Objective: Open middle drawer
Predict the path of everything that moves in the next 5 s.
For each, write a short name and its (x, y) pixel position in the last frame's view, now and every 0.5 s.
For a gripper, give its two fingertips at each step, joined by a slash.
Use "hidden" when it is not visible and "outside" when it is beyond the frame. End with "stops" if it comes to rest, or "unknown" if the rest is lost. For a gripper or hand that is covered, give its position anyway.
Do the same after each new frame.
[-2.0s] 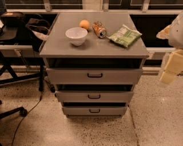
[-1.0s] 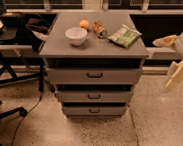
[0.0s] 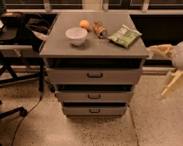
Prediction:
robot gripper: (147, 49)/(159, 99) (142, 60)/(148, 107) (137, 68)/(138, 112) (137, 71)/(136, 113) (138, 74)/(133, 115) (133, 74)/(128, 112) (129, 74)/(122, 110) (125, 82)/(120, 101) (122, 90)/(121, 92) (121, 95)/(120, 97) (120, 98)/(119, 100)

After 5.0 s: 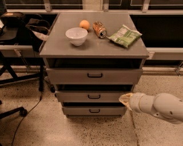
robot gripper: (120, 98)/(119, 100) (118, 97)/(118, 99) (117, 96)/(116, 98) (115, 95)/(115, 97) (113, 93)/(113, 95) (112, 91)/(111, 93) (111, 90)/(110, 91) (110, 89)/(109, 91) (110, 88)/(109, 90) (110, 87)/(109, 88) (109, 86)/(108, 87)

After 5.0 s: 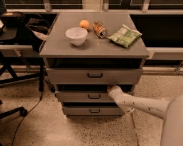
gray drawer with black handle: (94, 94) (94, 94) (94, 94) (94, 95) (94, 95) (94, 98) (94, 98) (94, 102) (94, 103) (94, 104) (94, 106)
robot gripper: (109, 86)/(108, 87) (108, 85)/(107, 87) (108, 85)/(107, 87) (108, 85)/(107, 87) (108, 85)/(106, 87) (111, 89)/(110, 91) (110, 90)/(109, 92) (111, 94)/(110, 96) (111, 96)/(110, 98) (111, 100)/(110, 102) (111, 106)/(110, 107)

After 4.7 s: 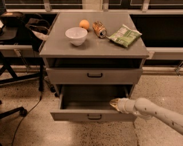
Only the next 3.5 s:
gray drawer with black handle: (94, 104) (94, 108) (94, 109) (94, 109) (94, 110) (94, 111) (94, 111) (94, 113)
robot gripper: (111, 101)/(110, 103) (112, 108)/(111, 109) (111, 110)/(111, 112) (111, 111)/(110, 113) (112, 112)/(111, 114) (111, 113)/(110, 115) (112, 111)/(109, 117) (116, 108)/(107, 122)

